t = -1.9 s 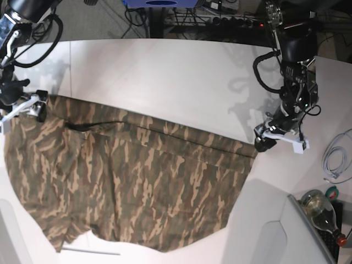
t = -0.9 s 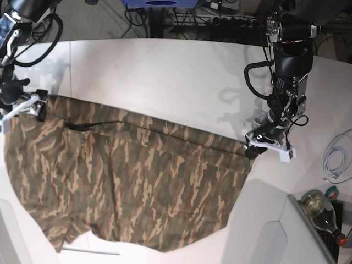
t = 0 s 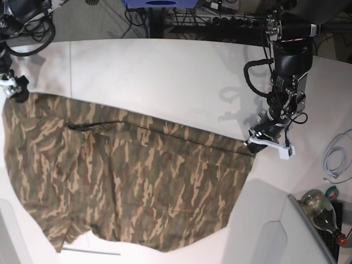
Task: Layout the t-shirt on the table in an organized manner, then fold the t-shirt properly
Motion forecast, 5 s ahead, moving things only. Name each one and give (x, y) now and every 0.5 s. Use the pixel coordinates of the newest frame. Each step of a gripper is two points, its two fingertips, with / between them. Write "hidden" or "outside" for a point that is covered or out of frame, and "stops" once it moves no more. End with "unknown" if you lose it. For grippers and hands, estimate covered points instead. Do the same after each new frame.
camouflage t-shirt: (122, 175) (122, 175) (122, 175) (122, 175) (122, 175) (123, 174) (129, 185) (109, 229) (117, 216) (134, 177) (138, 154)
robot's left gripper: (255, 148)/(254, 148) (255, 148)/(254, 148) (255, 148)/(254, 148) (255, 146)/(254, 147) (255, 146)/(254, 147) (257, 146)/(257, 146) (265, 156)/(264, 157) outside (282, 248)/(281, 249) (272, 132)/(271, 132) (273, 101)/(272, 102)
robot's right gripper: (20, 102)/(10, 84) (20, 111)/(15, 93) (22, 101)/(22, 100) (21, 105)/(17, 85) (15, 117)/(12, 94) (23, 107)/(21, 98) (25, 121)/(25, 121) outside outside (20, 110)/(19, 109) (26, 86)/(25, 86)

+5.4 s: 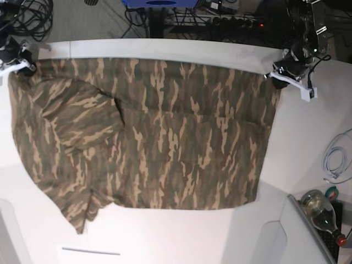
camouflage t-shirt: (141, 135) (141, 130) (141, 128) (142, 127) (142, 127) (142, 127) (142, 127) (144, 126) (150, 124) stops
robot's left gripper: (281, 85)/(280, 86) (282, 82)/(281, 82) (282, 77)/(281, 78) (310, 72)/(291, 82) (298, 115)/(295, 116) (310, 108)/(310, 108) (311, 102)/(311, 102) stops
robot's right gripper: (28, 75)/(28, 75) (28, 67)/(28, 67) (31, 69)/(26, 66) (19, 80)/(6, 68) (10, 154)/outside (23, 163)/(9, 151) (23, 149)/(22, 149) (22, 148)/(22, 148) (41, 119)/(40, 118) (39, 135)/(23, 130) (54, 158)/(40, 154)

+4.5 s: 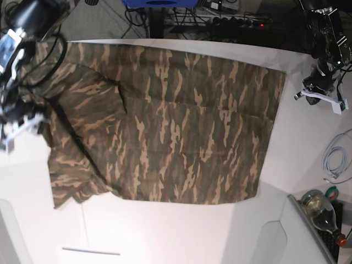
camouflage t-shirt: (151, 124) (151, 124) (151, 124) (151, 124) (151, 124) (151, 124) (151, 122) (151, 119) (152, 115) stops
robot's left gripper: (311, 103)/(311, 103) (311, 103)/(311, 103) (312, 107)/(312, 107) (297, 143)/(289, 146) (280, 151)/(261, 157) (269, 152)/(261, 155) (259, 158)/(259, 158) (260, 138)/(260, 138) (270, 112)/(270, 112) (302, 143)/(279, 150) (281, 169)/(260, 175)
robot's right gripper: (39, 135)/(23, 130) (54, 158)/(40, 154) (48, 152)/(47, 152) (46, 154)/(45, 154) (46, 150)/(45, 150) (48, 151)/(48, 150) (48, 150)/(47, 150) stops

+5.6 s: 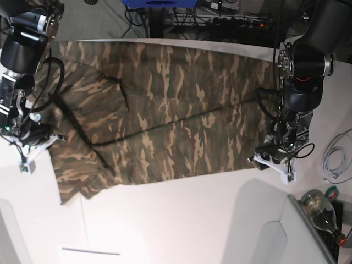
camouflage t-shirt: (152, 114) (152, 116) (147, 125) (146, 126) (144, 126) (143, 123) (142, 120) (141, 115) (141, 109) (141, 102) (141, 96)
robot's left gripper: (273, 162)/(260, 166) (264, 178)/(263, 178) (266, 205)/(265, 206) (270, 204)/(270, 205) (270, 204)/(270, 205) (267, 195)/(266, 195) (265, 190)/(264, 190) (273, 174)/(273, 174) (277, 152)/(276, 152) (277, 138)/(277, 138) (277, 123)/(276, 123)
robot's right gripper: (49, 148)/(48, 148) (48, 159)/(47, 159) (43, 179)/(43, 179) (38, 191)/(37, 191) (33, 196)/(32, 196) (40, 183)/(40, 183) (39, 180)/(38, 180) (34, 161)/(33, 161) (28, 157)/(28, 157) (28, 144)/(27, 144) (27, 127)/(26, 127)

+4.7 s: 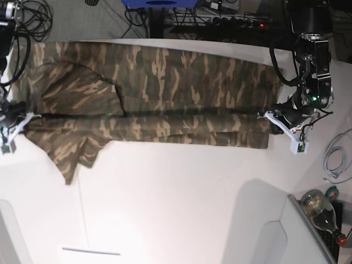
camouflage t-shirt: (141, 99) (142, 95) (142, 92) (142, 91) (142, 91) (142, 91) (142, 91) (143, 91) (143, 91) (143, 90) (144, 88)
robot's left gripper: (277, 131)/(276, 131) (284, 121)/(283, 121) (282, 110)/(281, 110) (277, 100)/(277, 100) (291, 100)/(266, 103) (331, 109)/(303, 120) (340, 99)/(314, 109) stops
robot's right gripper: (24, 135)/(23, 135) (26, 122)/(25, 122) (27, 114)/(26, 114) (29, 112)/(28, 112) (24, 112)/(9, 109) (34, 157)/(18, 153) (48, 153)/(33, 149) (56, 151)/(46, 149) (72, 163)/(52, 160) (63, 152)/(62, 152) (56, 126)/(55, 126)

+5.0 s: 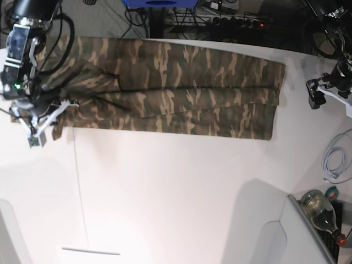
camouflage t-shirt: (144, 88) (144, 87) (144, 87) (144, 87) (144, 87) (144, 87) (144, 87) (145, 87) (164, 95) (147, 93) (134, 92)
robot's left gripper: (340, 98)/(314, 107) (340, 98)/(314, 107) (340, 98)/(314, 107) (308, 105)/(308, 105) (307, 118)/(307, 118) (283, 116)/(264, 118) (275, 100)/(256, 102) (266, 103)/(257, 104) (286, 121)/(285, 121) (236, 128)/(234, 128) (171, 115)/(169, 114)
robot's right gripper: (56, 126)/(55, 126) (56, 99)/(55, 99) (39, 98)/(27, 93) (52, 90)/(51, 89) (39, 103)/(39, 103) (40, 100)/(40, 100) stops

